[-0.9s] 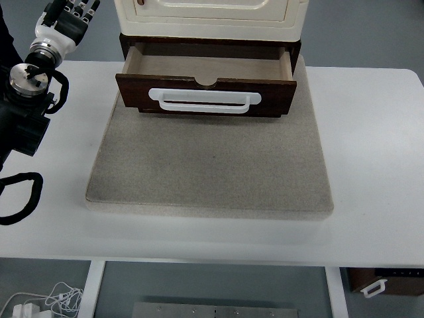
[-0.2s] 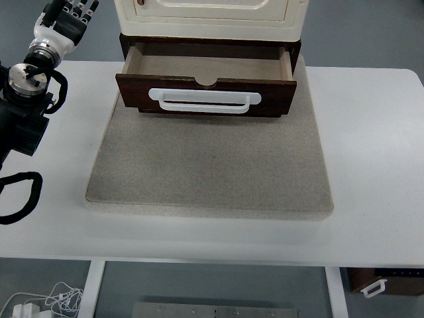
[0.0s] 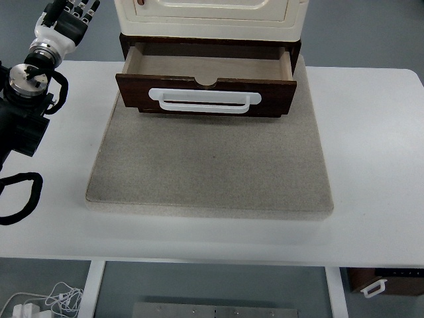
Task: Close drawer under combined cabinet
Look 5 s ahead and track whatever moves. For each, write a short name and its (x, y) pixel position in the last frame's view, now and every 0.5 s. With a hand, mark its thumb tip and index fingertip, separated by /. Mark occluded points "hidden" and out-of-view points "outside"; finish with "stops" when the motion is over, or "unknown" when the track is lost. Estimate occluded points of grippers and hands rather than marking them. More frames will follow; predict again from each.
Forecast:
black and white robot hand: (61, 1)/(73, 0) outside outside outside outside outside (304, 87)/(348, 46) (272, 189)/(328, 137) (226, 199)/(273, 164) (214, 180)/(254, 149) (210, 171)/(248, 140)

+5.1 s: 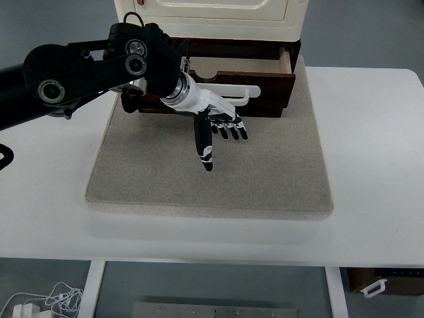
dark wooden drawer with white handle: (207, 77) (207, 69) (208, 64) (209, 62) stops
black and white robot hand: (209, 170)/(246, 138) (201, 150)/(233, 118) (202, 135)/(232, 100) (198, 126)/(225, 91) (212, 116)/(239, 77) (250, 92)/(280, 47) outside outside outside outside (38, 1)/(49, 0)

